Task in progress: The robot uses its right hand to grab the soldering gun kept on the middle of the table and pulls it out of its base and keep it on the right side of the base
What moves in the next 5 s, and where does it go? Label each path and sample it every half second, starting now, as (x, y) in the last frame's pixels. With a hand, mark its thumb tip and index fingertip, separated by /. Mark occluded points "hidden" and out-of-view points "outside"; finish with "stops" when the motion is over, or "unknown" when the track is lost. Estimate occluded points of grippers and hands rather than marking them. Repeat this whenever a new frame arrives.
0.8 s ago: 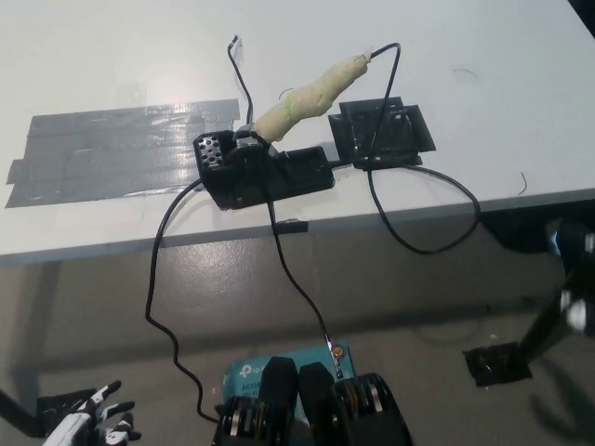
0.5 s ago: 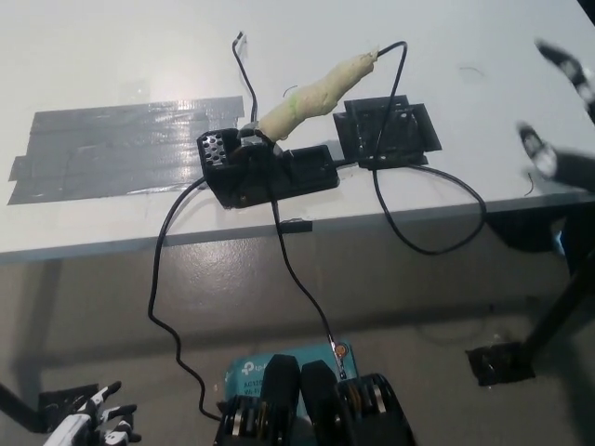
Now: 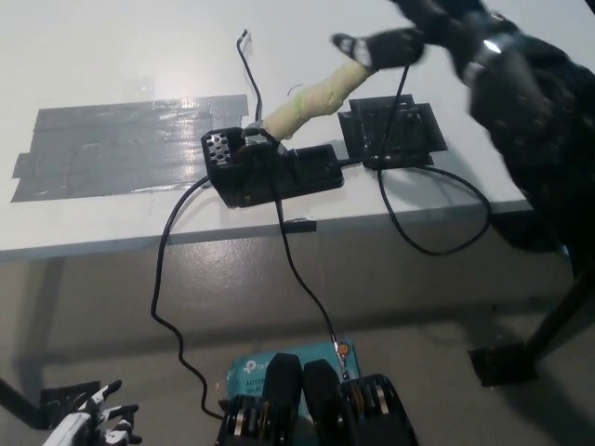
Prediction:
soldering iron with cream wrapped handle: (311, 99) (311, 99) (313, 102) (318, 108) (323, 113) (349, 89) (408, 34) (432, 85) (442, 144) (448, 157) (453, 160)
left robot hand: (120, 383)/(138, 407) (137, 384)/(153, 413) (152, 386)/(166, 418) (160, 390)/(175, 423) (163, 392)/(179, 428) (166, 399)/(178, 434) (166, 404)/(178, 440) (170, 408)/(182, 444) (178, 412)/(188, 444) (182, 421)/(191, 444) (182, 425)/(191, 444)
right robot hand: (335, 39)/(380, 0) (324, 84)/(323, 54) (321, 112)/(291, 86) (328, 117)/(299, 89) (336, 119)/(315, 106) (364, 94)/(342, 80) (428, 41)/(410, 24) (453, 96)/(439, 77) (460, 163)/(447, 130) (463, 185)/(446, 137) (482, 166)/(465, 83)

